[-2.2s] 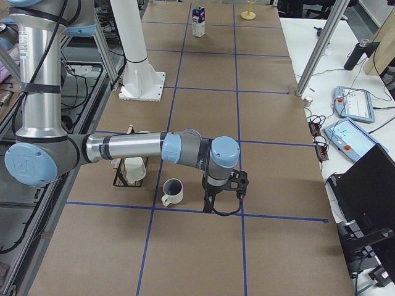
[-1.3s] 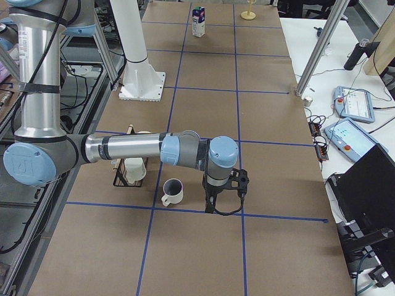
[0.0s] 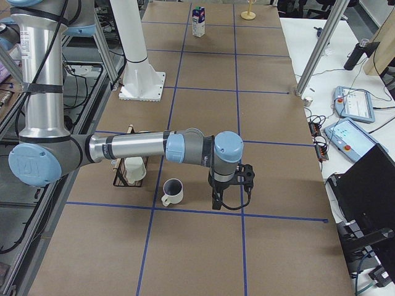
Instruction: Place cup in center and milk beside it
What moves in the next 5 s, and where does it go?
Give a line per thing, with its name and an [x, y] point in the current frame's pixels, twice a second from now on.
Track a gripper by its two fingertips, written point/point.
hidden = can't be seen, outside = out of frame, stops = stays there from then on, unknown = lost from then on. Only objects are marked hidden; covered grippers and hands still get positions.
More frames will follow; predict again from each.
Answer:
white mug with dark interior: [173, 192] [173, 192] [173, 192] [173, 192] [173, 192] [173, 192] [173, 192] [173, 192] [190, 178] [213, 159] [233, 139]
robot's right gripper: [216, 183]/[215, 205] [212, 186]/[212, 208] [190, 178]/[189, 200] [177, 180]/[178, 201] [174, 186]/[177, 206] [172, 189]/[176, 209] [173, 186]/[176, 205] [173, 192]/[175, 200] [179, 189]/[179, 190] [216, 165]/[217, 166] [248, 119]/[249, 120]

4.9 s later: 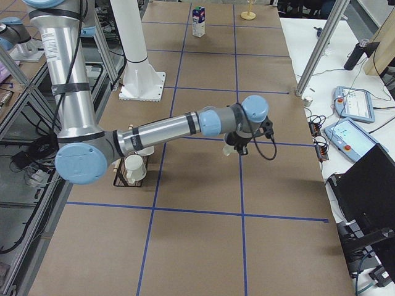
white mug with dark interior: [232, 144] [234, 123] [236, 102] [238, 85] stops
robot's left gripper: outside outside outside outside outside outside outside outside/[200, 2] [202, 1]/[197, 6] stops
robot's right gripper: [246, 129]/[246, 129] [243, 96]/[244, 97] [242, 88]/[242, 88] [239, 86]/[239, 87] [241, 84]/[242, 89] [245, 78]/[248, 89] [249, 89]/[251, 101] [250, 97]/[251, 109] stops

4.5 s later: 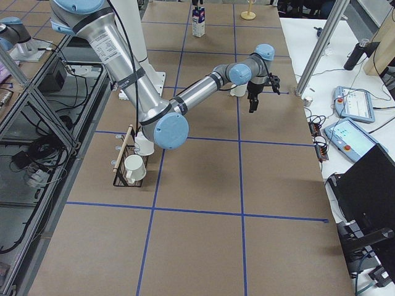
blue and white milk carton: [198, 22] [198, 22] [198, 22] [198, 22] [199, 22] [203, 21] [208, 21] [218, 31] [228, 43] [238, 54] [238, 60]
robot's left gripper: [203, 1]/[198, 7] [203, 3]/[198, 8] [203, 6]/[198, 12] [201, 8]/[196, 13] [200, 10]/[196, 14] [199, 11]/[196, 13] [210, 9]/[208, 11] [224, 7]/[223, 10] [235, 25]/[235, 28] [240, 43]/[241, 47] [241, 55]/[242, 59]
robot's right gripper: [249, 100]/[251, 112] [249, 100]/[250, 112] [248, 100]/[250, 113] [248, 100]/[250, 113] [248, 100]/[249, 113] [247, 100]/[249, 112] [247, 101]/[249, 113] [246, 103]/[247, 116] [244, 104]/[246, 117] stops

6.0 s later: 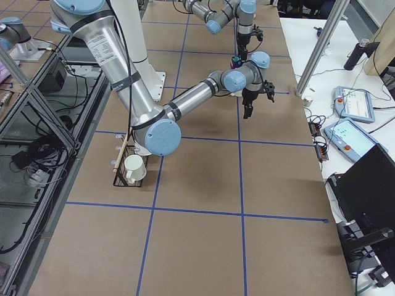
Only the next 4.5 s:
robot's left gripper: [240, 56]/[243, 63] [241, 45]/[244, 53] [231, 25]/[233, 31] [230, 18]/[232, 25] [232, 3]/[232, 10] outside outside stops
robot's right gripper: [244, 105]/[245, 118] [245, 107]/[246, 119] [248, 118]/[248, 131] [250, 144]/[251, 160] [249, 167]/[250, 186] [239, 180]/[239, 201] [225, 192]/[223, 214] [223, 196]/[220, 218] [225, 194]/[222, 217] [222, 190]/[218, 212]

